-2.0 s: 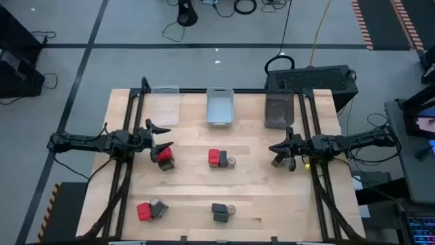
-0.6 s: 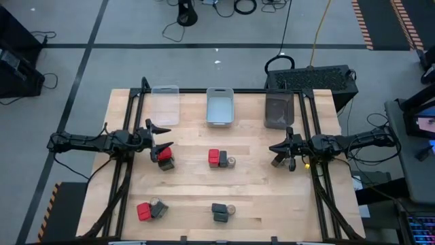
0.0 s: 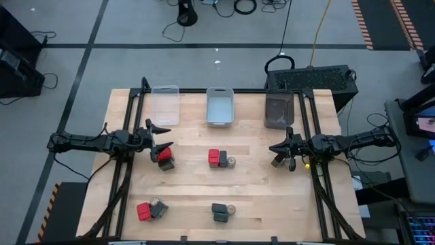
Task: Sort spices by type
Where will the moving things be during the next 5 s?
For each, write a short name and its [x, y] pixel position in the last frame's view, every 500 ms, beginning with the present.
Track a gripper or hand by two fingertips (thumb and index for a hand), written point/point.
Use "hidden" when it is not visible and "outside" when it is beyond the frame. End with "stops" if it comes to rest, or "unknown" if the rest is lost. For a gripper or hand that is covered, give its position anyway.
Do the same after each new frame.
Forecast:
robot's left gripper: [172, 131]/[174, 144] [172, 131]/[174, 144] [171, 130]/[174, 142] [172, 132]/[173, 143] [171, 130]/[171, 139] [174, 138]/[173, 149] [190, 148]/[190, 162] [183, 159]/[185, 172] stops
robot's right gripper: [269, 149]/[269, 149] [269, 149]/[269, 149] [271, 141]/[271, 141] [280, 134]/[280, 134] [270, 137]/[269, 135] [243, 149]/[243, 142] [227, 174]/[226, 165] [219, 193]/[217, 185] [205, 199]/[205, 191] [201, 208]/[202, 200] [207, 212]/[209, 204]

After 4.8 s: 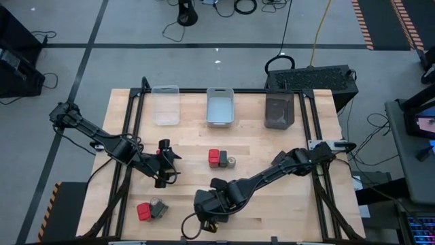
robot's left gripper: [182, 159]/[181, 173] [183, 158]/[182, 173] [183, 158]/[182, 172] [183, 158]/[182, 172] [183, 158]/[181, 172] [183, 158]/[182, 172] [183, 158]/[182, 172] [183, 158]/[182, 172] [184, 158]/[183, 173] [191, 178]/[188, 193] [193, 180]/[190, 194]
robot's right gripper: [205, 211]/[206, 204] [207, 209]/[209, 201] [208, 212]/[209, 204] [209, 213]/[210, 205] [211, 223]/[211, 215] [221, 227]/[221, 218] [221, 224]/[221, 216] [224, 224]/[224, 217] [222, 224]/[222, 216] [220, 226]/[221, 215] [218, 223]/[219, 213]

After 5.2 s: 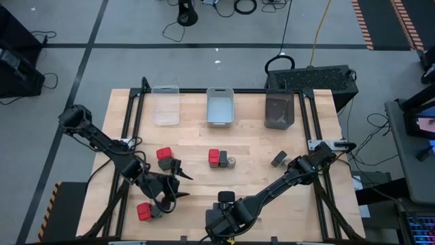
dark gray spice tin: hidden hidden hidden hidden hidden hidden hidden hidden hidden [259, 110] [273, 101]
robot's left gripper: [193, 179]/[190, 194] [194, 177]/[191, 191] [194, 177]/[191, 191] [194, 177]/[191, 192] [194, 177]/[191, 191] [194, 177]/[190, 191] [194, 177]/[190, 191] [193, 177]/[190, 191] [185, 162]/[183, 177] [178, 136]/[180, 151] [175, 124]/[178, 138]
robot's right gripper: [219, 225]/[219, 215] [219, 226]/[219, 215] [217, 224]/[217, 214] [215, 223]/[216, 212] [216, 225]/[216, 214] [217, 224]/[217, 214] [217, 222]/[218, 214] [216, 222]/[216, 217] [221, 182]/[221, 176] [250, 104]/[252, 99] [277, 93]/[281, 90]

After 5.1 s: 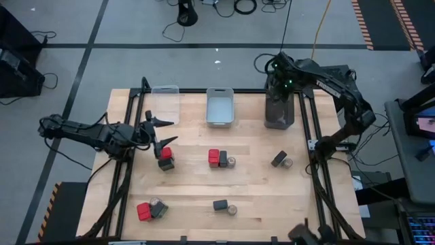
robot's left gripper: [175, 123]/[178, 137] [175, 121]/[178, 135] [175, 120]/[179, 133] [175, 120]/[179, 133] [175, 120]/[179, 133] [175, 120]/[179, 133] [175, 120]/[179, 133] [175, 120]/[179, 133] [178, 127]/[180, 140] [182, 133]/[183, 146] [187, 132]/[187, 146]
robot's right gripper: [280, 93]/[284, 90] [280, 96]/[283, 93] [278, 96]/[279, 93] [271, 97]/[272, 94] [269, 95]/[269, 92] [268, 97]/[268, 93] [270, 98]/[271, 91] [269, 89]/[270, 82] [249, 121]/[247, 113] [261, 159]/[259, 150] [281, 164]/[277, 155]

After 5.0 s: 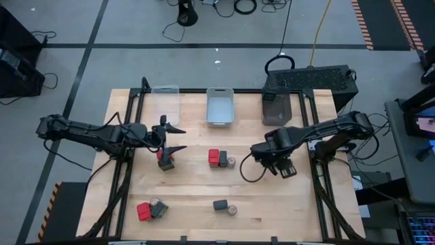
robot's left gripper: [187, 132]/[187, 146] [187, 133]/[188, 147] [187, 133]/[188, 147] [187, 133]/[188, 147] [187, 133]/[188, 147] [187, 133]/[188, 147] [188, 129]/[189, 142] [191, 117]/[195, 129] [192, 119]/[197, 132] [181, 118]/[185, 131] [180, 119]/[184, 132]
robot's right gripper: [281, 164]/[277, 155] [284, 164]/[279, 156] [283, 161]/[278, 154] [285, 160]/[279, 151] [283, 159]/[277, 150] [282, 161]/[277, 153] [282, 159]/[279, 155] [273, 150]/[271, 146] [275, 113]/[273, 108] [286, 94]/[284, 90] [279, 96]/[278, 93]

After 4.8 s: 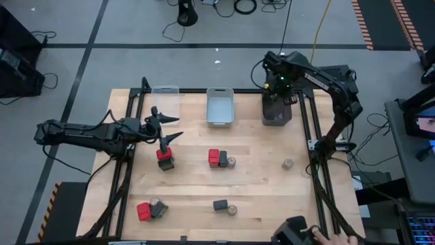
human hand: [315, 244]/[314, 230] [308, 240]/[304, 223] [309, 240]/[304, 223] [308, 240]/[303, 223] outside outside outside outside outside outside outside
robot's left gripper: [180, 119]/[183, 132] [180, 119]/[184, 132] [180, 119]/[184, 132] [180, 119]/[184, 132] [180, 119]/[184, 132] [180, 119]/[184, 132] [180, 120]/[184, 133] [182, 128]/[184, 140] [171, 143]/[172, 155] [165, 157]/[167, 169] [164, 154]/[167, 167]
robot's right gripper: [283, 95]/[281, 91] [276, 95]/[275, 92] [275, 95]/[274, 92] [274, 99]/[273, 95] [274, 99]/[273, 93] [278, 96]/[277, 90] [257, 109]/[256, 104] [231, 143]/[228, 137] [213, 150]/[210, 144] [213, 157]/[210, 151] [226, 142]/[224, 135]

